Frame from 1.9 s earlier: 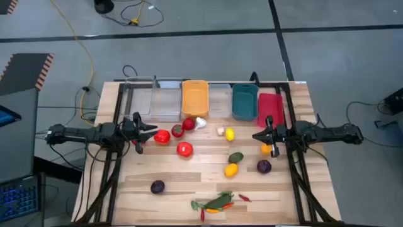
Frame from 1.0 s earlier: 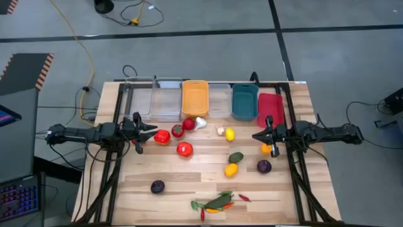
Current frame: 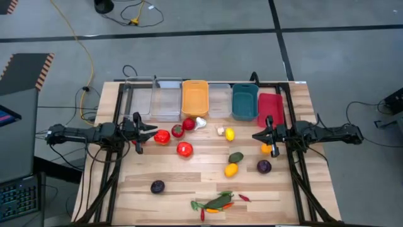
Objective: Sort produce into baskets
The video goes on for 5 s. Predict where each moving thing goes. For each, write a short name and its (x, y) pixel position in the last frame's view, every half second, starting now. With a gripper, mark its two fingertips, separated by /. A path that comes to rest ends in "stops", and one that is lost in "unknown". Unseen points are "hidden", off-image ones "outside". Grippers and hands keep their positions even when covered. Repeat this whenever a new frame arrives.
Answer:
robot's left gripper: (158, 128)/(158, 132) (158, 128)/(158, 132) (158, 129)/(158, 133) (157, 128)/(157, 132) (156, 120)/(154, 133) (170, 116)/(172, 130) (195, 134)/(197, 150) (189, 137)/(188, 154) (187, 139)/(186, 155) (187, 141)/(186, 157) (187, 143)/(186, 156)

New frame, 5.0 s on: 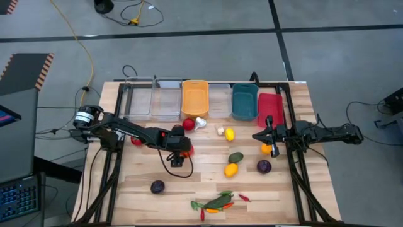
red bell pepper: (185, 149) hidden hidden hidden hidden (168, 102) (168, 103) hidden (166, 105) (167, 108) (167, 108)
robot's left gripper: (187, 143)/(186, 156) (193, 136)/(191, 150) (175, 102)/(177, 116) (166, 92)/(170, 105) (168, 92)/(170, 107) (168, 92)/(170, 107) (166, 90)/(170, 105) (166, 90)/(171, 106) (165, 95)/(171, 110) (176, 108)/(180, 123) (176, 110)/(181, 125)
robot's right gripper: (252, 137)/(252, 136) (252, 137)/(252, 136) (252, 137)/(252, 136) (252, 137)/(252, 136) (252, 137)/(252, 136) (252, 137)/(252, 136) (252, 137)/(252, 136) (255, 133)/(255, 131) (263, 130)/(261, 120) (261, 128)/(260, 117) (259, 141)/(259, 130)

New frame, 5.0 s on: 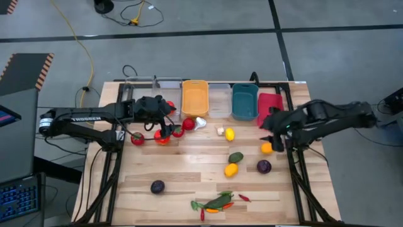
robot's right gripper: (259, 141)/(259, 130) (268, 150)/(267, 139) (272, 151)/(270, 142) (271, 151)/(270, 143) (271, 151)/(270, 143) (271, 152)/(270, 143) (267, 154)/(267, 142) (270, 154)/(269, 143) (266, 151)/(265, 142) (263, 127)/(264, 118) (267, 119)/(270, 109)

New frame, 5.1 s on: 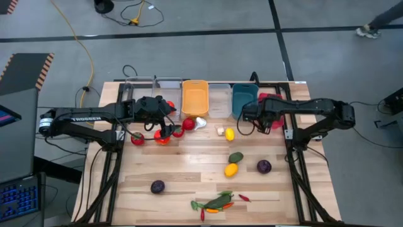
robot's left gripper: (176, 110)/(181, 126) (176, 113)/(180, 128) (171, 115)/(174, 131) (171, 115)/(174, 130) (171, 115)/(174, 130) (171, 115)/(174, 130) (158, 121)/(162, 136) (158, 127)/(160, 143) (161, 128)/(164, 144) stops
robot's right gripper: (267, 118)/(270, 108) (269, 115)/(273, 106) (268, 109)/(273, 101) (265, 109)/(270, 100) (264, 111)/(269, 103) (264, 115)/(270, 104) (264, 116)/(271, 103) (260, 117)/(267, 103) (248, 119)/(254, 105) (233, 127)/(239, 112) (223, 135)/(228, 119)

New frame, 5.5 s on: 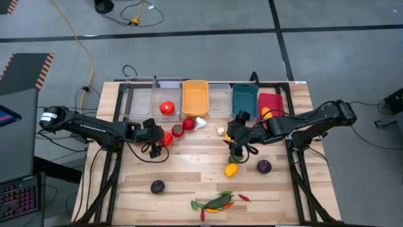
red-orange bell pepper: (164, 139) (165, 122) (165, 105) (165, 93) stops
robot's left gripper: (163, 134)/(166, 146) (173, 118)/(177, 131) (164, 95)/(170, 106) (159, 89)/(167, 100) stops
robot's right gripper: (223, 141)/(227, 124) (223, 142)/(227, 125) (223, 141)/(228, 125) (223, 141)/(228, 125) (221, 138)/(229, 125) (225, 133)/(237, 126) (227, 138)/(238, 131) (230, 139)/(236, 134) (248, 126)/(254, 121) (264, 111)/(271, 105) (270, 105)/(278, 99)

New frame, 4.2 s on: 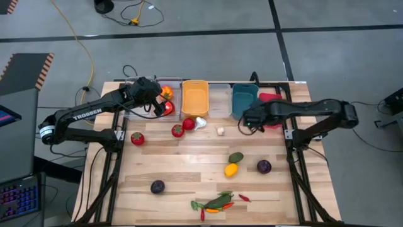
red tomato: (137, 139) (137, 139) (137, 139) (137, 139) (137, 139) (137, 139) (137, 139) (137, 139) (137, 139) (142, 140) (162, 132)
robot's left gripper: (158, 88)/(167, 101) (158, 88)/(167, 101) (158, 88)/(167, 101) (155, 102)/(160, 117) (132, 123)/(141, 136) (128, 128)/(138, 139) (134, 128)/(143, 140) (133, 130)/(141, 143) (133, 132)/(139, 145) (137, 138)/(142, 148) (165, 134)/(167, 145)
robot's right gripper: (259, 116)/(267, 111) (267, 107)/(274, 102) (270, 105)/(280, 99) (269, 105)/(279, 98) (266, 104)/(276, 97) stops

